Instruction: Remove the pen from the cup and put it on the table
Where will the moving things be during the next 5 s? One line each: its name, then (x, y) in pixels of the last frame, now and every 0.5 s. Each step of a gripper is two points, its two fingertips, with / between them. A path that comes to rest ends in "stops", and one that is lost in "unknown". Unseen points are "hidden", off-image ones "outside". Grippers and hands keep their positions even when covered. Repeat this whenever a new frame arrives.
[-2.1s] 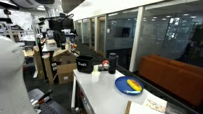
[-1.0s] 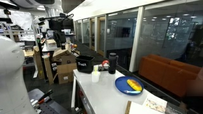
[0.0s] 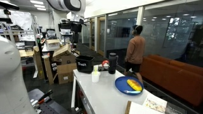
gripper: (75, 48)/(74, 46) (80, 50)/(82, 47) (82, 53)/(87, 51) (86, 55)/(93, 53) (90, 58)/(98, 57) (91, 61)/(99, 60) (91, 63)/(100, 62) (91, 63)/(100, 62) (91, 63)/(99, 63) (90, 66)/(98, 66) (91, 68)/(99, 68)

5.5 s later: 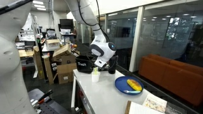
yellow-green highlighter pen: (96, 73) (96, 73) (97, 73) (98, 72) (101, 66) (102, 66) (103, 71) (105, 73) (107, 74) (110, 77) (113, 82)
gripper: (91, 70)/(99, 69) (92, 70)/(97, 70) (94, 70)/(95, 70) (95, 69)/(96, 68) (98, 61)/(99, 61) (99, 59)/(100, 59) (99, 67)/(100, 67) (100, 70)/(101, 69) (101, 72)/(102, 71) (104, 76)/(105, 75) (107, 83)/(107, 82)

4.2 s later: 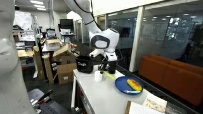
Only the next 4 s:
yellow-green highlighter pen: (108, 75) (112, 79) (113, 84) (112, 88) (111, 89) (110, 89) (109, 91) stops
gripper: (102, 73)/(102, 73) (106, 79)/(106, 78) (107, 85)/(107, 84) (106, 89)/(106, 88) (105, 90)/(105, 89) (104, 90)/(104, 88) (104, 90)/(103, 85) (105, 82)/(101, 77) (104, 75)/(98, 71)

